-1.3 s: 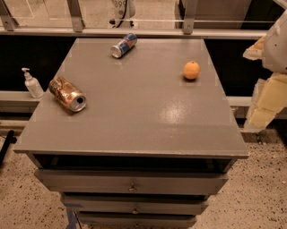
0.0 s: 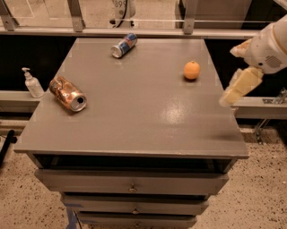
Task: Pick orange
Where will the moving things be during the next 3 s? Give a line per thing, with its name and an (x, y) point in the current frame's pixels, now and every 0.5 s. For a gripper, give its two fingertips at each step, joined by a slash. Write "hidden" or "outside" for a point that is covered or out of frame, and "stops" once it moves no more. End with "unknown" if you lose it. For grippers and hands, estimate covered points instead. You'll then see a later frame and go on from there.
orange: (191, 70) (191, 70) (191, 70) (191, 70) (191, 70) (191, 66) (189, 56)
robot gripper: (223, 103)/(231, 51) (204, 91)/(220, 51) (192, 85)/(211, 53) (185, 81)/(203, 57) (183, 76)/(191, 65) (185, 69)/(186, 62) (183, 59)/(185, 52)

